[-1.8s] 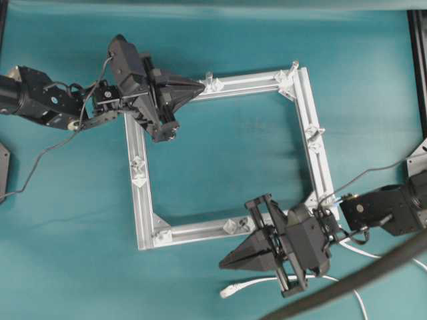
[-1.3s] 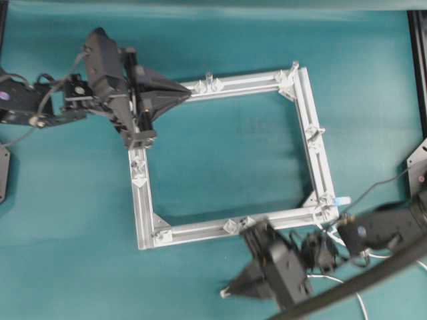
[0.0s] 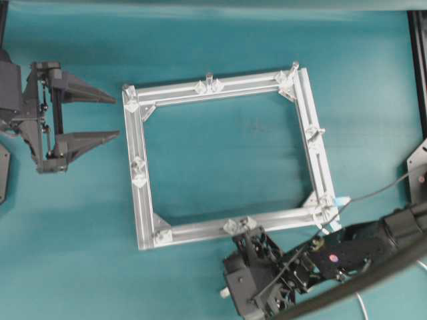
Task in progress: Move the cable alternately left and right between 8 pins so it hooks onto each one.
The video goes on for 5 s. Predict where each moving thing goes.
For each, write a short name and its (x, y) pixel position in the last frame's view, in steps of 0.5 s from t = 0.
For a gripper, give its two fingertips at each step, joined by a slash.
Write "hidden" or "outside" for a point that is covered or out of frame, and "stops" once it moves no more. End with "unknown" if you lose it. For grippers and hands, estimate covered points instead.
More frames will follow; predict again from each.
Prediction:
white cable: (347, 275) (349, 272) (351, 270) (348, 267) (336, 265) (324, 263) (317, 262) (311, 261) (305, 260) (288, 254) (283, 250)
left gripper: (116, 101)/(119, 133) (113, 103)/(116, 135) (110, 105)/(113, 137) (106, 111)/(107, 144) (98, 124)/(97, 158) (90, 136)/(86, 172) (60, 140)/(55, 175) (47, 143)/(42, 177) stops
right gripper: (234, 285)/(236, 291) (244, 268)/(246, 274) (255, 252)/(256, 257) (252, 237)/(252, 242) (226, 227)/(225, 232) (200, 216)/(198, 221) (190, 244)/(189, 249) (172, 261)/(172, 266) (146, 266)/(144, 270) (124, 226)/(121, 229) (137, 207)/(133, 210)

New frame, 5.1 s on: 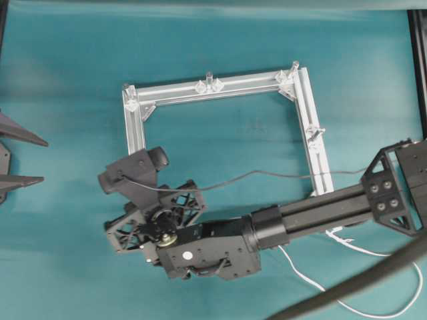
white cable: (282, 249) (271, 236) (264, 229) (257, 227) (246, 223) (227, 216) (224, 210) (223, 213) (223, 211) (223, 209) (222, 207)
right gripper: (143, 205)/(139, 208) (146, 152)/(142, 154) (132, 131)/(129, 134) (116, 123)/(112, 127) (109, 105)/(106, 109) (104, 70)/(101, 74) (118, 49)/(114, 53) (126, 65)/(122, 68) (149, 73)/(145, 77) (159, 86)/(156, 90) (154, 107)/(151, 111)

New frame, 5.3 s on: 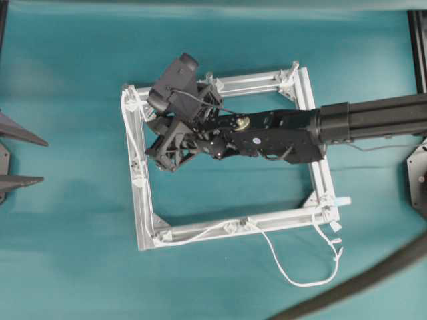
white cable: (222, 205) (221, 205) (219, 201) (216, 195) (214, 188) (213, 183) (212, 177) (212, 171) (211, 167) stops
right gripper: (152, 119)/(149, 123) (153, 123)/(150, 127) (170, 116)/(168, 120) (205, 116)/(203, 120) (228, 111)/(226, 115) (246, 105)/(245, 109) (262, 88)/(261, 93) (274, 66)/(273, 70) (282, 48)/(280, 52) (293, 44)/(291, 48) (299, 55)/(297, 59)

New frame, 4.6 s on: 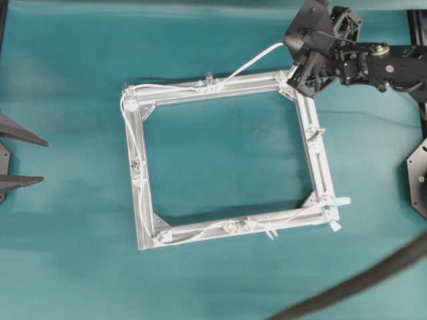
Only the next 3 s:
right gripper: (296, 44)/(293, 48) (300, 58)/(298, 62) (302, 67)/(300, 71) (304, 76)/(300, 82) (309, 80)/(298, 94) (327, 72)/(315, 86) (345, 60)/(332, 74)

